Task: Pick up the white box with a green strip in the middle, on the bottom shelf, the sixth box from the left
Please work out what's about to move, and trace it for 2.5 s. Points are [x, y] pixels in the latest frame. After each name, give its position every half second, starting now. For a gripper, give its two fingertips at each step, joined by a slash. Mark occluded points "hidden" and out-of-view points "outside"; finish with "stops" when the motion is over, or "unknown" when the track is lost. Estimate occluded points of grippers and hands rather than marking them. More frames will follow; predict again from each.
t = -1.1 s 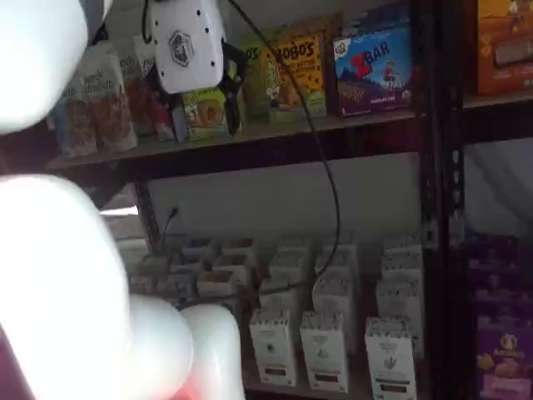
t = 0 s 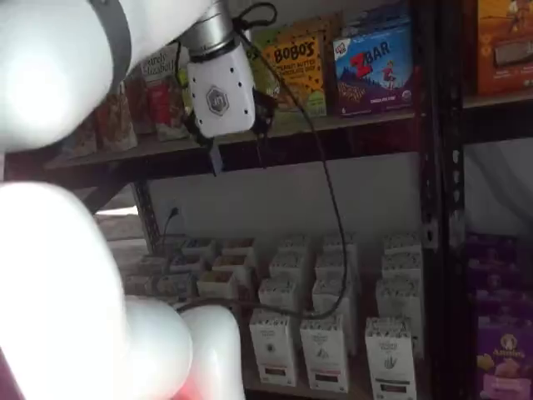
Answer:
gripper: [221, 166]/[264, 158] [243, 222]/[283, 217] [263, 281]/[301, 277] [276, 301]/[313, 297] [297, 316]/[332, 312] [318, 327]/[352, 324]

